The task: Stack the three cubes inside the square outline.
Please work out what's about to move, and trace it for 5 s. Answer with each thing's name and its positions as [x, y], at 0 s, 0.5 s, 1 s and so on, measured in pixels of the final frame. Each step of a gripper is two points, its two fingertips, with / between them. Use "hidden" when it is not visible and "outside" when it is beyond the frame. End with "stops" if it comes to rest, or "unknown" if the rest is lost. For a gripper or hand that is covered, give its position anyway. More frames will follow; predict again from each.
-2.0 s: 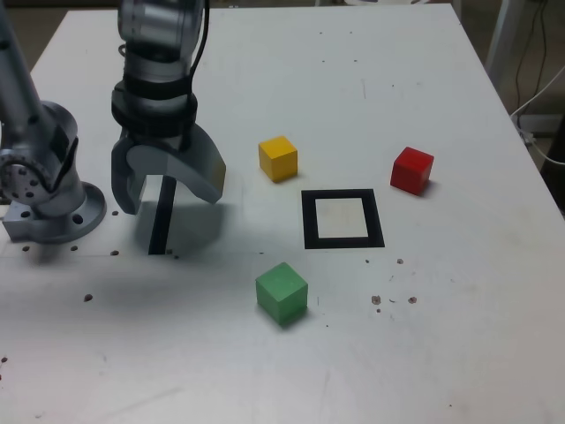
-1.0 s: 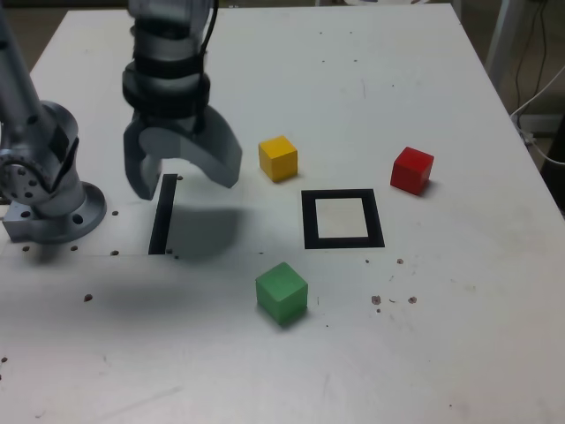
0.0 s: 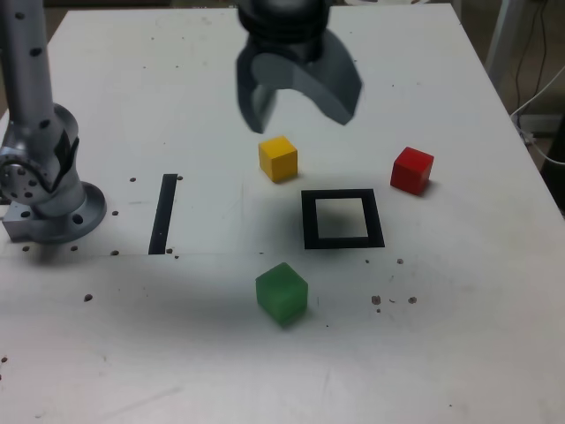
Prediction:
red cube: [412, 170] [412, 170] [412, 170] [412, 170] [412, 170] [409, 170] [400, 170] [374, 177] [351, 198] [347, 203] [348, 205]
gripper: [349, 141]/[269, 120] [409, 143]/[331, 120] [449, 144]/[376, 119] [455, 171]/[387, 144] [425, 187]/[397, 175] [412, 181]/[395, 174] [409, 183]/[392, 175] [379, 188]/[360, 183] [355, 211]/[335, 208] [395, 222]/[329, 212] [398, 221]/[324, 210]

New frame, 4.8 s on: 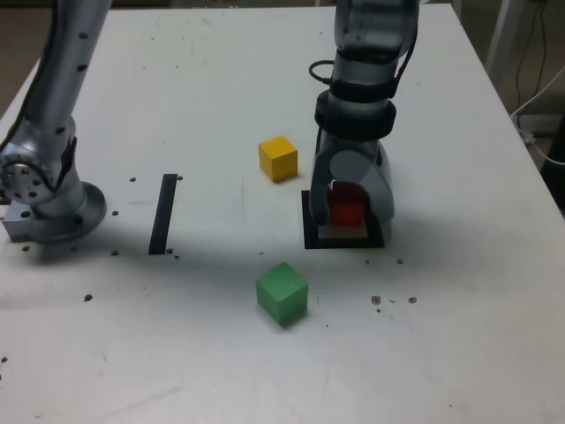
yellow cube: [278, 159] [278, 159] [278, 159] [278, 159] [278, 159] [294, 149] [310, 140] [327, 130] [338, 150] [348, 168] [350, 177]
gripper: [400, 226]/[326, 215] [383, 182]/[310, 174] [320, 138]/[248, 133] [308, 148]/[244, 145] [303, 172]/[255, 168] [285, 173]/[269, 172] [286, 168]/[269, 168] [329, 146]/[310, 144] [351, 174]/[330, 170] [351, 187]/[331, 181] [352, 196]/[332, 190]

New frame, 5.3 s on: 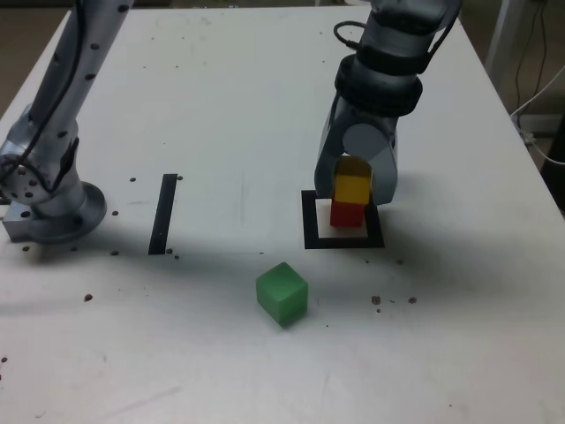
green cube: [282, 292] [282, 292] [282, 292] [282, 292] [282, 292] [282, 292] [282, 292] hidden hidden [305, 170] [344, 129]
gripper: [403, 209]/[331, 188] [402, 207]/[327, 185] [379, 167]/[299, 147] [325, 225]/[244, 187] [331, 293]/[259, 238] [325, 323]/[260, 270] [279, 314]/[259, 297] [276, 319]/[259, 304] [262, 271]/[245, 257] [312, 194]/[290, 185] [352, 155]/[329, 151]

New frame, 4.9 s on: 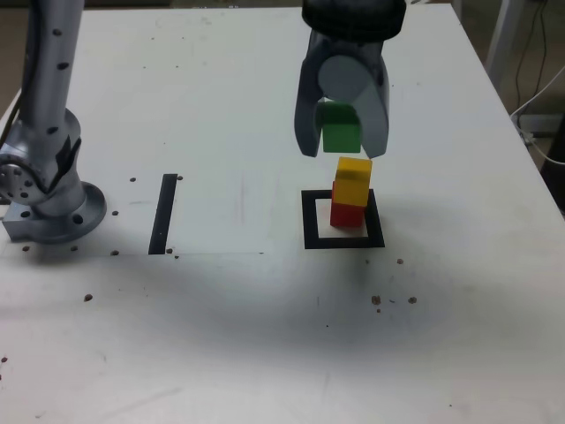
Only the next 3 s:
green cube: [342, 127] [351, 139] [357, 147] [362, 155] stops
gripper: [348, 155]/[325, 151] [356, 167]/[334, 162] [358, 179]/[337, 174] [416, 191]/[333, 171] [404, 190]/[322, 168] [393, 151]/[307, 134] [273, 137]/[189, 118]

